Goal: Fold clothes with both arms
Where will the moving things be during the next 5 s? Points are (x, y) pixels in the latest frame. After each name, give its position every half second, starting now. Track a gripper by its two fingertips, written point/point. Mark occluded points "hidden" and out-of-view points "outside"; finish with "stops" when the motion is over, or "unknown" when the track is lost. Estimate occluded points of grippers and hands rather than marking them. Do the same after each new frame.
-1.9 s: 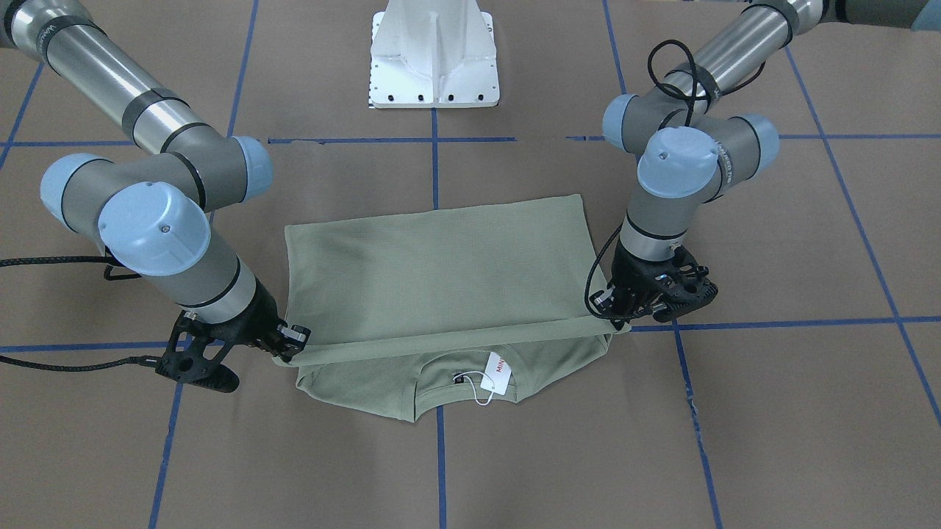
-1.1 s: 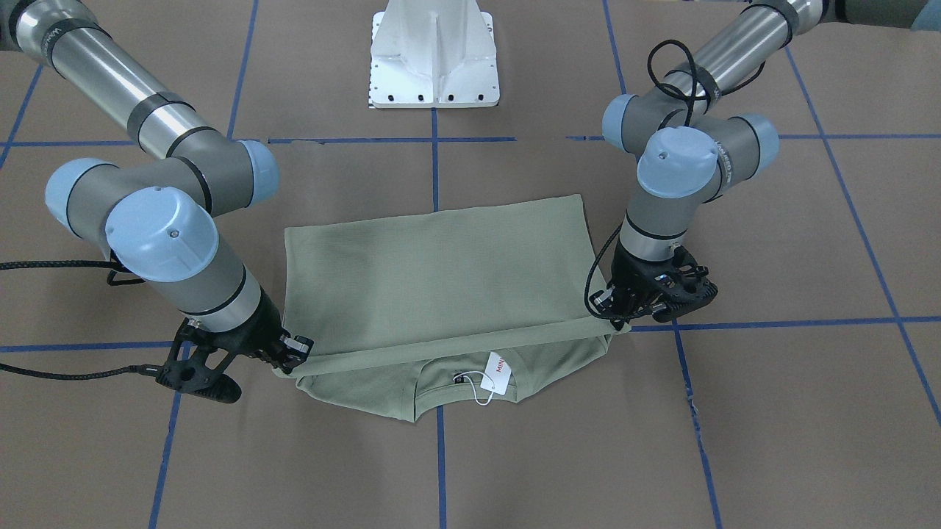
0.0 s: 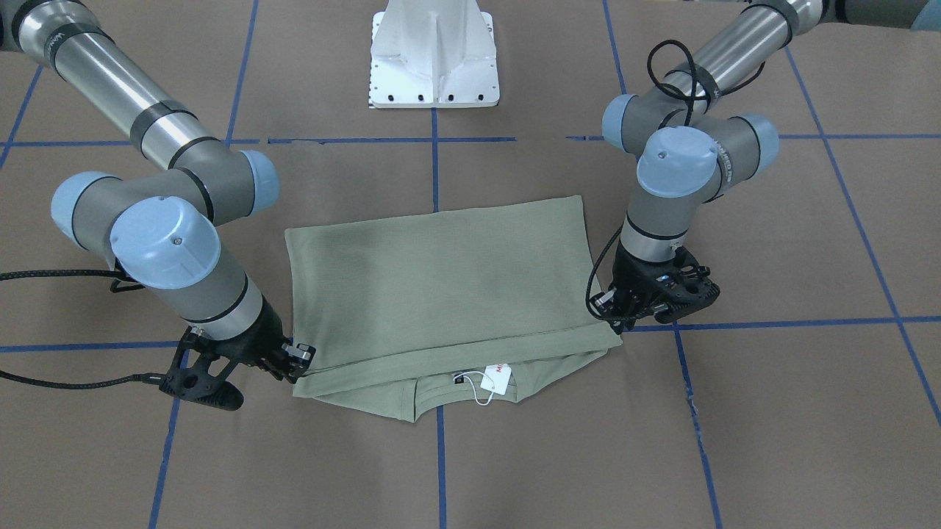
olive green t-shirt: (445, 303) (445, 303) (445, 303) (445, 303) (445, 303) (445, 303) (434, 297) (413, 287) (392, 277) (362, 248) (332, 218)
robot's left gripper: (623, 327)/(618, 329) (634, 320)/(602, 333) (632, 313)/(585, 330) (629, 308)/(581, 324) (628, 305)/(580, 322) (627, 305)/(579, 321) (624, 305)/(576, 321) (621, 304)/(572, 319) (620, 302)/(570, 317) stops
robot's right gripper: (293, 376)/(287, 375) (316, 373)/(271, 364) (312, 312)/(260, 305) (307, 251)/(261, 247) (312, 243)/(275, 240) (303, 242)/(291, 241) (295, 240)/(294, 240) (279, 228)/(278, 228) (242, 186)/(241, 186) (230, 111)/(229, 111) (249, 67)/(239, 66)

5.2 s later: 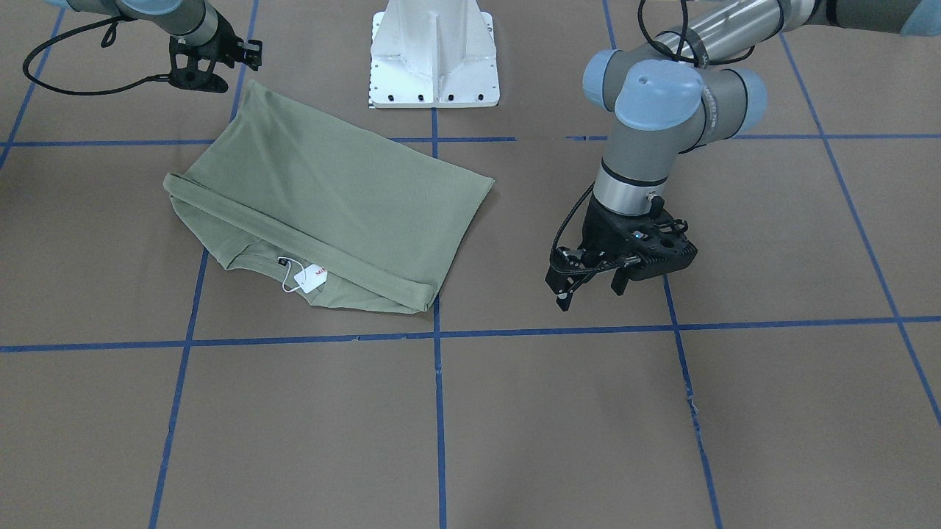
olive green t-shirt: (322, 209) (322, 209) (322, 209) (322, 209) (322, 209) (322, 209) (331, 213) (349, 224) (376, 253) (404, 281) (425, 304)
robot's left gripper: (613, 293)/(563, 306) (567, 252)/(519, 263) (515, 198)/(474, 211) (503, 182)/(463, 196) (496, 175)/(462, 188) (486, 179)/(467, 186) (477, 185)/(476, 185) (504, 223)/(503, 224) (552, 286)/(550, 286) (556, 368)/(555, 368) (514, 416)/(512, 416)
robot's right gripper: (257, 68)/(235, 66) (267, 111)/(223, 106) (253, 151)/(209, 147) (248, 165)/(205, 160) stops

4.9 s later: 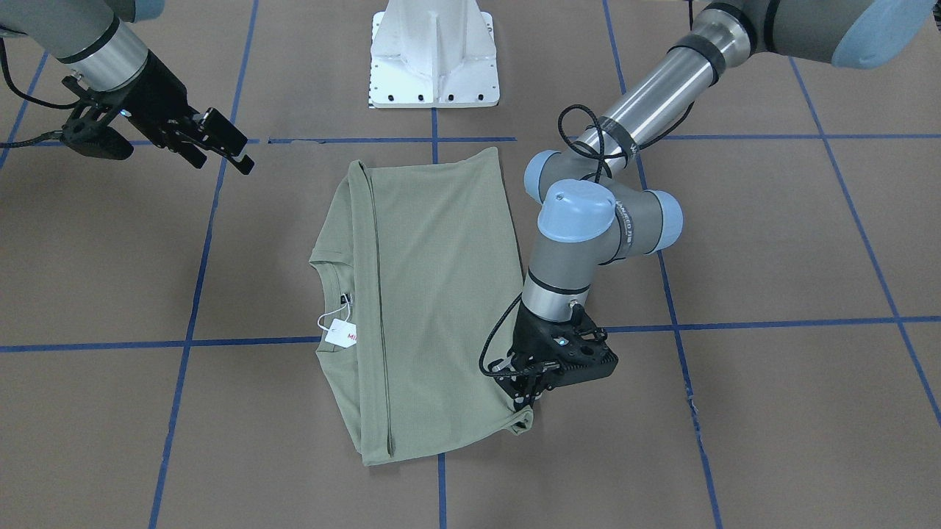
robot's left gripper: (524, 409)/(522, 410) (517, 430)/(508, 432) (573, 433)/(522, 442) (623, 375)/(569, 377) (632, 276)/(576, 272) (631, 251)/(577, 245) (626, 246)/(572, 240) (624, 244)/(570, 238) (622, 244)/(569, 238) (618, 243)/(565, 237) (614, 239)/(561, 233)
robot's right gripper: (249, 171)/(206, 165) (250, 170)/(207, 165) (261, 181)/(215, 176) (298, 201)/(246, 199) (365, 206)/(312, 206) (386, 195)/(336, 200) (387, 190)/(340, 195) (378, 188)/(331, 192) (374, 188)/(326, 192) (353, 188)/(305, 192) (319, 184)/(269, 187)

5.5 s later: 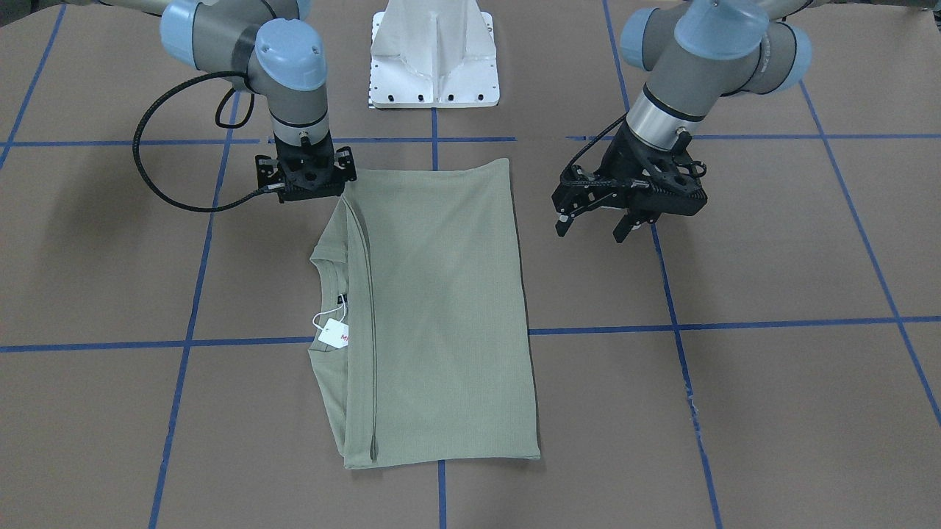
robot's right gripper: (336, 193)/(284, 199) (372, 215)/(321, 223) (373, 228)/(323, 236) (366, 231)/(317, 238) (359, 232)/(310, 239) (332, 236)/(281, 242) (322, 236)/(269, 243) (347, 254)/(292, 264) (365, 299)/(312, 312) (361, 315)/(309, 328) (343, 329)/(288, 343)

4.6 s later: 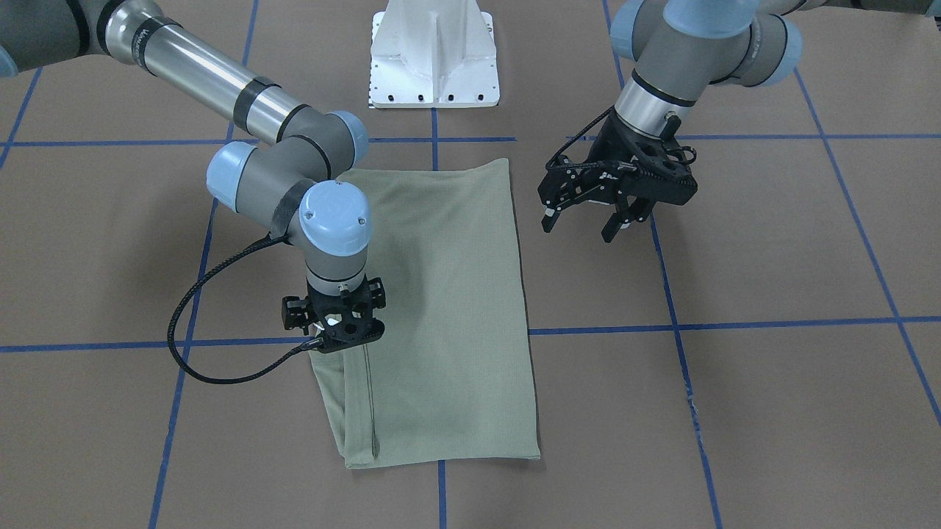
robot's left gripper: (602, 240)/(547, 230) (602, 241)/(547, 231) (599, 241)/(544, 231) (603, 245)/(547, 234) (606, 246)/(550, 236) (606, 246)/(550, 236) (603, 246)/(547, 236) (585, 232)/(533, 224) (537, 190)/(492, 191) (517, 163)/(478, 170) (518, 166)/(480, 175)
robot's right gripper: (360, 317)/(307, 330) (337, 332)/(282, 345) (314, 348)/(256, 361) (348, 377)/(290, 392) (356, 392)/(299, 409) (337, 403)/(279, 418) (300, 419)/(238, 434) (314, 377)/(253, 393) (323, 273)/(266, 286) (336, 224)/(280, 235) (342, 220)/(287, 230)

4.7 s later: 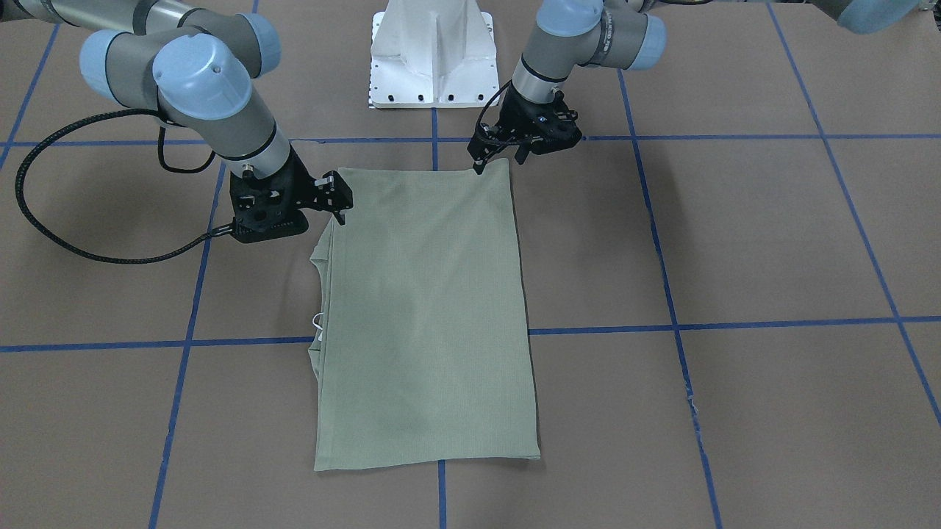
robot's left gripper: (516, 163)/(478, 171) (518, 166)/(480, 175) (513, 168)/(483, 175) (511, 169)/(485, 175) (511, 169)/(486, 175) (504, 172)/(492, 175) (496, 170)/(495, 170) (496, 155)/(495, 155) stops
robot's right gripper: (340, 221)/(285, 231) (341, 221)/(287, 231) (341, 221)/(287, 231) (341, 222)/(286, 231) (341, 222)/(286, 231) (339, 222)/(284, 231) (338, 221)/(283, 230) (362, 196)/(312, 196) (363, 173)/(319, 161) (368, 166)/(327, 151) (371, 173)/(330, 158)

